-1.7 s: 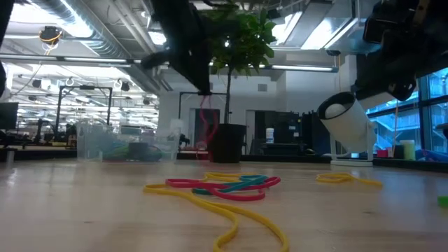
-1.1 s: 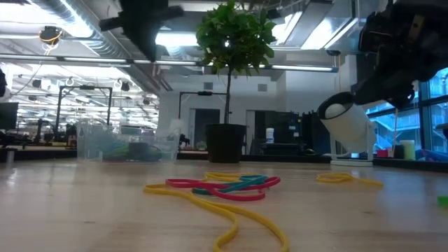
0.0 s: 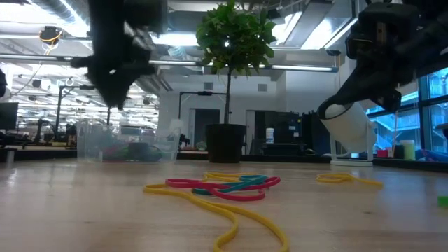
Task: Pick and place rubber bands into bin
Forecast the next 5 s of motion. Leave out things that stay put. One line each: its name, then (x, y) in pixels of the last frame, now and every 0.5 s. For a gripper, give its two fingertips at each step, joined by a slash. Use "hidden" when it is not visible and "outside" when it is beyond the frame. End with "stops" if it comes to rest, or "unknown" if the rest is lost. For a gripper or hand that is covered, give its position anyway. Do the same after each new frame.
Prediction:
yellow rubber band: (228, 177) (228, 177) (228, 177) (228, 177) (228, 177) (227, 157) (224, 115) (192, 110) (144, 123) (128, 132) (127, 139)
robot's left gripper: (111, 109)/(119, 111) (203, 54)/(205, 51) (253, 29)/(253, 29) (240, 106)/(248, 104) (206, 169)/(214, 173) (214, 168)/(214, 168) (223, 67)/(223, 67) (162, 47)/(162, 47) (138, 83)/(138, 83) (133, 130)/(133, 130) (143, 115)/(147, 114)
robot's right gripper: (334, 101)/(334, 102) (349, 67)/(349, 68) (388, 61)/(388, 62) (413, 58)/(413, 59) (420, 57)/(419, 58) (420, 57)/(419, 58) (416, 58)/(415, 59) (396, 63)/(395, 64) (363, 57)/(363, 58) (341, 53)/(341, 54) (339, 67)/(339, 67)

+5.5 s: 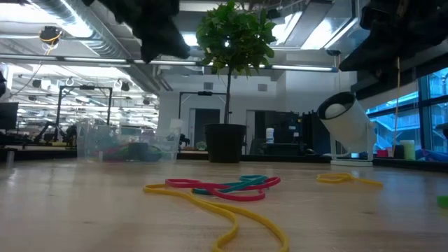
robot's left gripper: (187, 57)/(188, 51) (174, 74)/(174, 74) (139, 59)/(139, 59) (132, 62)/(132, 62) (115, 61)/(115, 61) (106, 49)/(106, 49) (100, 42)/(100, 42) (94, 22)/(94, 22) (89, 32)/(89, 31) (89, 44)/(89, 44) (107, 55)/(107, 55)
robot's right gripper: (340, 68)/(340, 68) (341, 61)/(341, 61) (386, 89)/(386, 89) outside outside (357, 97)/(357, 97) (179, 48)/(180, 48) (143, 66)/(144, 66) (140, 113)/(147, 114) (152, 87)/(161, 89) (183, 71)/(184, 72)

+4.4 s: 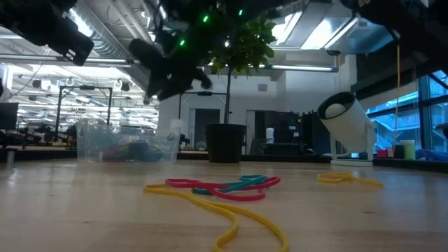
robot's left gripper: (88, 41)/(88, 41) (97, 58)/(97, 58) (132, 51)/(132, 50) (187, 45)/(187, 45) (190, 110)/(187, 106) (181, 181)/(177, 185) (200, 147)/(200, 147) (215, 106)/(215, 106) (185, 148)/(182, 149) (195, 147)/(191, 150) (200, 188)/(196, 193)
robot's right gripper: (148, 96)/(158, 99) (170, 71)/(171, 72) (269, 71)/(270, 72) (353, 81)/(353, 81) (354, 76)/(354, 77) (356, 75)/(355, 75) (370, 73)/(370, 73) stops

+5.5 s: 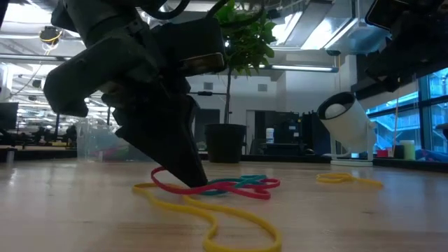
red rubber band: (217, 185) (216, 159) (239, 107) (243, 64) (246, 48) (249, 51) (251, 54) (233, 76) (210, 102) (187, 128) (193, 129)
teal rubber band: (235, 184) (234, 180) (245, 160) (245, 147) (250, 142) (259, 143) (268, 143) (253, 152) (233, 164) (213, 176) (209, 179)
robot's left gripper: (186, 195)/(186, 195) (194, 141)/(194, 141) (251, 38)/(251, 38) (248, 13)/(248, 13) outside (241, 24)/(241, 24) (257, 2)/(257, 1) outside outside (211, 82)/(211, 82) (215, 62)/(215, 62)
robot's right gripper: (370, 72)/(369, 73) (370, 72)/(369, 73) (368, 73)/(367, 74) (365, 71)/(364, 73) (360, 73)/(359, 74) (360, 82)/(359, 83) (328, 96)/(326, 99) (291, 106)/(282, 113) (261, 124)/(256, 128) (269, 139)/(264, 142) (269, 140)/(265, 143)

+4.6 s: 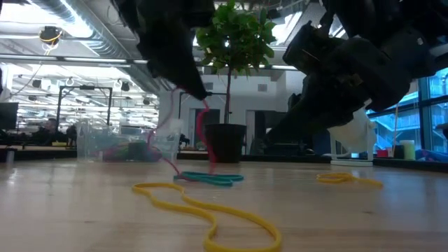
red rubber band: (183, 134) (196, 127) (216, 170) (221, 180) (221, 180) (219, 183) stops
teal rubber band: (209, 178) (209, 179) (209, 180) (209, 180) (206, 179) (206, 117) (187, 58) (147, 90) (132, 117) (132, 133) (132, 146)
robot's left gripper: (203, 96)/(203, 96) (216, 61)/(216, 61) (243, 119)/(252, 102) (184, 148)/(188, 143) (177, 185)/(178, 188) (192, 93)/(192, 93) outside (148, 59)/(148, 59) (127, 108)/(127, 108) (123, 117)/(126, 118) (133, 78)/(137, 73)
robot's right gripper: (269, 140)/(265, 142) (269, 140)/(265, 143) (296, 167)/(292, 168) (345, 129)/(340, 132) (341, 124)/(338, 127) (338, 124)/(335, 127) (337, 123)/(333, 125) (313, 112)/(312, 115) (299, 111)/(301, 115) (332, 118)/(332, 119) (349, 154)/(349, 154)

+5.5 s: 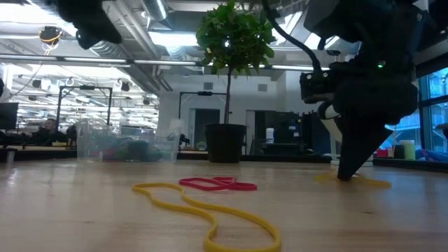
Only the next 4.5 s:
yellow rubber band: (351, 180) (293, 106) (188, 86) (136, 108) (130, 138) (130, 144) (130, 144) (130, 144) hidden hidden
robot's left gripper: (121, 42)/(121, 40) (96, 51)/(96, 51) (79, 17)/(79, 17) (72, 15)/(72, 15) (67, 11)/(66, 10) (100, 40)/(99, 40) (124, 44)/(124, 44) (144, 73)/(144, 72) (158, 158)/(150, 159) (153, 201)/(152, 202)
robot's right gripper: (351, 193)/(351, 193) (295, 96)/(295, 97) (166, 53)/(166, 53) (127, 98)/(129, 98) (126, 105)/(138, 107) (172, 64)/(177, 65) (227, 82)/(227, 81) (297, 72)/(297, 73) (329, 81)/(329, 82) (334, 80)/(333, 81)

